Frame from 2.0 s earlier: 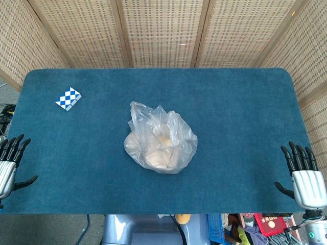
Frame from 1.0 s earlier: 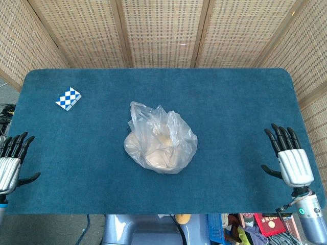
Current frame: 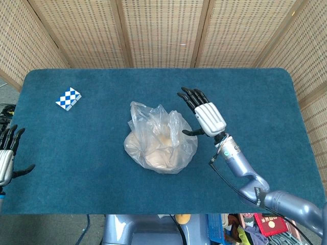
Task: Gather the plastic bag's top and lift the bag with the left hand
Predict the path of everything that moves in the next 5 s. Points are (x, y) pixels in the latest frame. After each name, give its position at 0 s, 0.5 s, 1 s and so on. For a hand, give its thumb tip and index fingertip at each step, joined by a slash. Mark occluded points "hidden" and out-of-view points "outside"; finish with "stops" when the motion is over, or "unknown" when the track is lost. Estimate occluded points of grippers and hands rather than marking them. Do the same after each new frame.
left robot hand: (35, 165)/(25, 129) (33, 164)/(22, 128) (32, 163)/(19, 127) (35, 164)/(25, 127) (57, 160)/(51, 121) (88, 136)/(87, 101) (109, 127)/(111, 95) (121, 116)/(120, 91) (134, 115)/(136, 94) (141, 106)/(146, 93) (140, 93)/(151, 86)
right robot hand: (182, 131)/(177, 93) (157, 126)/(153, 87) (148, 114)/(152, 71) (161, 95)/(157, 70) (173, 104)/(165, 80) (171, 114)/(160, 91) (172, 114)/(161, 92) (172, 116)/(160, 93) (169, 120)/(156, 99) (166, 122)/(154, 101) (167, 122)/(154, 102)

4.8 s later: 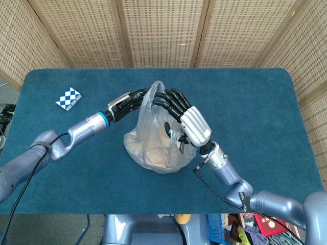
translucent plastic bag with food containers: (159, 136) (159, 135) (159, 137) (156, 138) (157, 138) (159, 138) (160, 139) (161, 141) (162, 143) (164, 143) (165, 143)
left robot hand: (145, 97)/(152, 90) (133, 85)/(150, 81) (130, 95)/(139, 94) (115, 115)/(122, 113) (107, 113)/(123, 106) (111, 110)/(135, 106) (117, 105)/(149, 105) (125, 117)/(159, 119) (132, 129)/(166, 132) (139, 136)/(172, 135) (145, 154)/(174, 134)
right robot hand: (166, 122)/(153, 102) (167, 122)/(154, 102) (170, 122)/(158, 101) (175, 120)/(163, 99) (178, 120)/(167, 99) (177, 120)/(166, 99) (176, 121)/(164, 99) (175, 120)/(163, 98) (176, 118)/(164, 97) (176, 117)/(164, 96) (176, 116)/(164, 94)

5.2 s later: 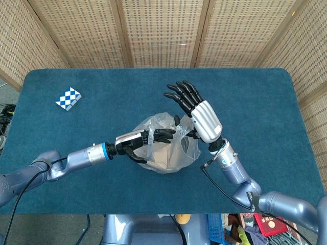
left robot hand: (147, 162)/(175, 132) (156, 174)/(180, 132) (163, 175)/(185, 133) (169, 177)/(187, 134) (170, 180)/(187, 136) (171, 181)/(187, 137) (175, 180)/(190, 136) (175, 175)/(194, 133) (174, 171)/(196, 130) (174, 168)/(196, 128) (173, 167)/(195, 125)
right robot hand: (176, 115)/(164, 93) (173, 116)/(159, 95) (168, 117)/(153, 96) (163, 118)/(147, 97) (159, 120)/(142, 101) (156, 120)/(139, 101) (151, 122)/(133, 103) (140, 127)/(120, 109) (132, 130)/(111, 113) (129, 136)/(108, 120) (129, 137)/(108, 120)

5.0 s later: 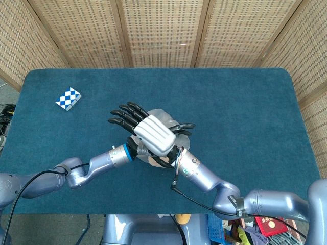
translucent plastic bag with food containers: (161, 139) (163, 138) (162, 139) (161, 139) (162, 139) (162, 138) (163, 138) (165, 137) (166, 137) (169, 136) (173, 134)
left robot hand: (173, 167)/(195, 125) (175, 169)/(198, 125) (175, 166)/(195, 123) (173, 164)/(191, 120) (173, 163)/(190, 118) (173, 161)/(188, 115) (173, 159)/(188, 114) (174, 158)/(189, 112) (171, 153)/(190, 109) (168, 143)/(195, 105) (173, 139)/(202, 102)
right robot hand: (129, 137)/(108, 120) (130, 136)/(109, 119) (136, 144)/(114, 111) (143, 144)/(123, 105) (150, 137)/(133, 104) (160, 136)/(142, 104) (172, 135)/(153, 100) (189, 131)/(172, 96) (220, 128)/(211, 92) (258, 133)/(261, 97) (263, 149)/(268, 114)

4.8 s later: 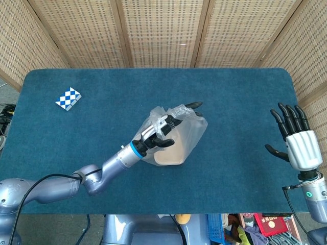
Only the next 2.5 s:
translucent plastic bag with food containers: (172, 135) (174, 133) (172, 131) (165, 132) (158, 131) (146, 135)
left robot hand: (174, 141)/(202, 103) (172, 135)/(202, 100) (168, 131)/(189, 117) (168, 125)/(170, 122) (160, 117)/(154, 121) (150, 109)/(143, 119)
right robot hand: (266, 145)/(271, 110) (258, 153)/(264, 120) (256, 155)/(262, 122) stops

